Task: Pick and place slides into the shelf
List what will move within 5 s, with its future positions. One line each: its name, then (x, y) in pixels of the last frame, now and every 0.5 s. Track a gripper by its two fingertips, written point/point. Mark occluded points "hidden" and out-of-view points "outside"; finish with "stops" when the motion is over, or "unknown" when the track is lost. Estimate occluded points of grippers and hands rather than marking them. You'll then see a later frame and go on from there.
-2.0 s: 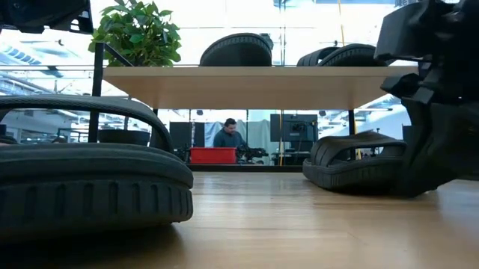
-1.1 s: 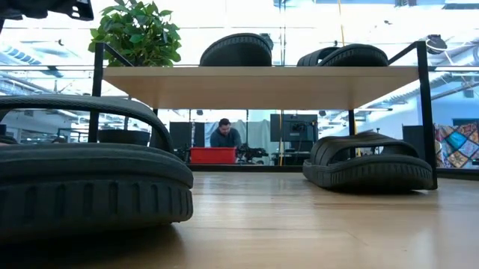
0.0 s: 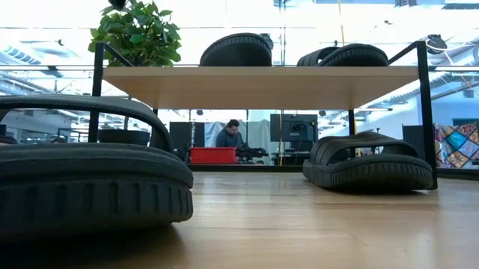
robot's left gripper: outside (199, 30)/(199, 29) (200, 65)/(201, 64) (207, 65)/(208, 64) (158, 4)/(158, 4) outside outside outside (87, 40)/outside (107, 89)/(8, 101) (173, 15)/outside

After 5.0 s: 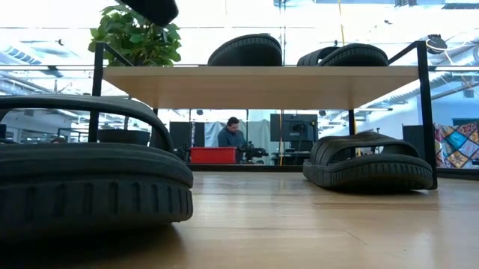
black slide sandal: (86, 168) (89, 168) (89, 167) (85, 165) (81, 164) (81, 164) (81, 164) (81, 164) (81, 164) (88, 179) (108, 162)
robot's left gripper: (173, 15)/outside (118, 41)/(61, 26) (90, 100)/(53, 128) outside outside outside outside (74, 76)/(21, 44) (98, 114)/(67, 96) (82, 134)/(34, 94) (67, 110)/(36, 87)

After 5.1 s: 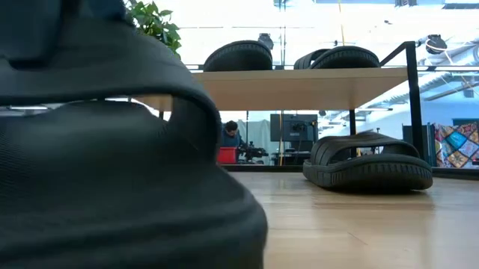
black slide sandal: (112, 157) (138, 10) hidden hidden hidden hidden hidden hidden hidden (127, 24) (220, 62)
robot's left gripper: (36, 86)/(28, 80) outside outside outside outside outside outside outside outside outside outside
robot's right gripper: outside outside outside outside outside outside outside outside outside outside (295, 27)/(295, 27)

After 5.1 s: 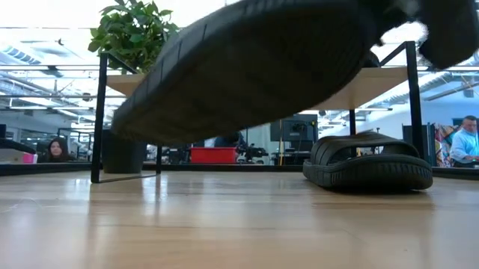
black slide sandal: (243, 71) (232, 85) (222, 100) (217, 124) (212, 148) (210, 162) stops
robot's left gripper: outside outside outside outside outside outside outside (171, 54)/(170, 54) (222, 147)/(222, 147) (238, 114)/(236, 125) (229, 118)/(227, 143)
robot's right gripper: (285, 44)/(285, 44) (268, 70)/(268, 70) (262, 84)/(262, 84) (257, 113)/(257, 113) (250, 142)/(252, 136) (251, 124)/(256, 110) outside outside outside outside outside

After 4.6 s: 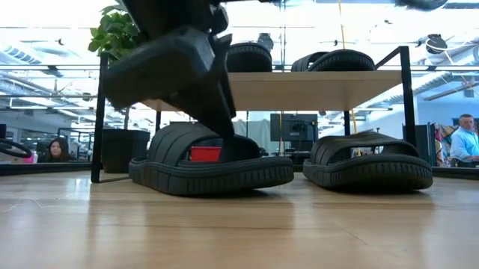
black slide sandal: (210, 162) (206, 162) (198, 161) (183, 150) (190, 160) (192, 163) stops
robot's left gripper: (234, 115)/(231, 132) (227, 124)/(226, 147) (209, 144)/(209, 146) (194, 118)/(194, 118) (197, 138)/(197, 138) (194, 150)/(191, 154) (175, 137)/(165, 148) (31, 128)/(31, 128) outside (46, 69)/(46, 69) (126, 144)/(126, 144)
robot's right gripper: outside outside outside outside outside outside outside outside outside outside (458, 128)/(458, 128)

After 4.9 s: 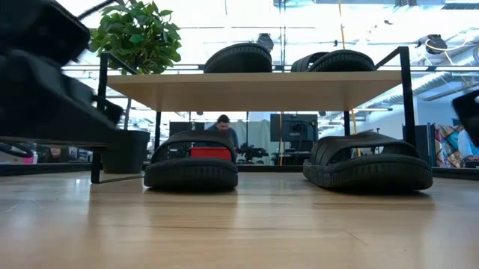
robot's left gripper: (103, 133)/(103, 133) (161, 182)/(160, 182) (180, 191)/(180, 191) (171, 204)/(171, 204) (104, 161)/(104, 161) (48, 10)/(48, 10) (61, 47)/(61, 47) (92, 97)/(91, 97) (100, 104)/(100, 104) (104, 101)/(104, 101) (100, 103)/(100, 103)
robot's right gripper: outside (420, 172)/(420, 172) (392, 186)/(392, 186) (399, 189)/(399, 189) (434, 157)/(434, 157) (467, 68)/(467, 68) (429, 68)/(429, 68) (407, 70)/(407, 70) (402, 91)/(402, 91) stops

